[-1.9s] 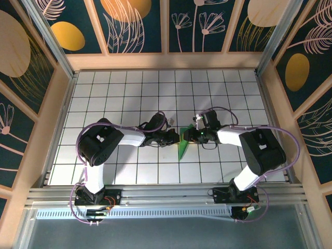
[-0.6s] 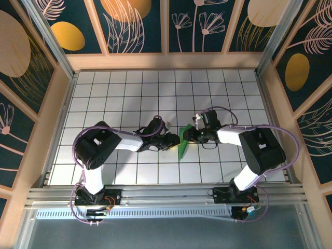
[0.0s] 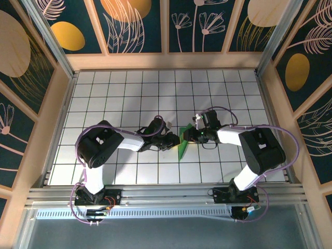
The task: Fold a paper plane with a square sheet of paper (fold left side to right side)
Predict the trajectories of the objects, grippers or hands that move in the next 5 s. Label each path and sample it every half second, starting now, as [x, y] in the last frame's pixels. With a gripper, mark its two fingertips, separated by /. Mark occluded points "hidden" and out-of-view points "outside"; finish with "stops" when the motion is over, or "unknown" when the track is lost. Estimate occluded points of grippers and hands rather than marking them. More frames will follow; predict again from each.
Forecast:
robot's right gripper: [183, 138]/[187, 139] [183, 138]/[187, 139] [183, 138]/[187, 139] [183, 138]/[187, 139] [183, 137]/[187, 138] [185, 134]/[189, 136] [192, 130]/[193, 131] [189, 131]/[190, 132] [189, 130]/[190, 131] [189, 129]/[194, 132] [186, 131]/[191, 134]

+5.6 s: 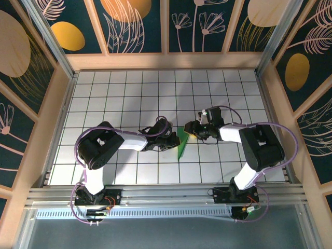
robot's left gripper: [179, 143]/[179, 143] [178, 143]/[178, 143] [178, 144]/[178, 144] [178, 144]/[178, 144] [178, 144]/[178, 144] [178, 144]/[178, 144] [178, 144]/[178, 144] [178, 144]/[178, 144] [176, 136]/[178, 135] [182, 145]/[182, 145] [183, 149]/[183, 149]
robot's right gripper: [184, 130]/[189, 133] [184, 130]/[189, 134] [183, 131]/[189, 134] [183, 131]/[189, 134] [187, 128]/[189, 130] [184, 134]/[184, 134] [185, 137]/[186, 137] stops

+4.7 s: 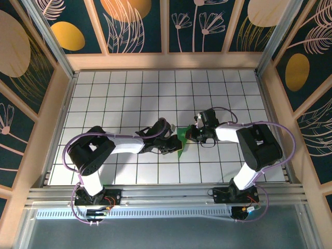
robot's right gripper: [186, 138]/[186, 138] [186, 138]/[186, 138] [186, 138]/[186, 138] [185, 138]/[186, 138] [185, 138]/[185, 138] [185, 138]/[185, 138] [184, 133]/[184, 133] [182, 139]/[183, 139] [181, 140]/[181, 140] [181, 137]/[181, 137] [183, 131]/[183, 131]

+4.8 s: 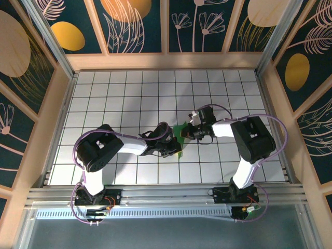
robot's right gripper: [181, 135]/[181, 135] [185, 126]/[185, 126] [192, 117]/[192, 117] [183, 140]/[183, 140] [179, 141]/[180, 141] stops

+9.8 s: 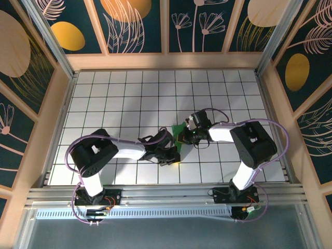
robot's left gripper: [180, 162]/[180, 162] [180, 151]/[180, 151] [183, 148]/[183, 148] [180, 149]/[180, 149] [180, 151]/[180, 151] [180, 151]/[180, 151] [180, 151]/[180, 151] [180, 151]/[180, 151] [181, 149]/[181, 149] [180, 153]/[180, 153] [179, 154]/[179, 154]

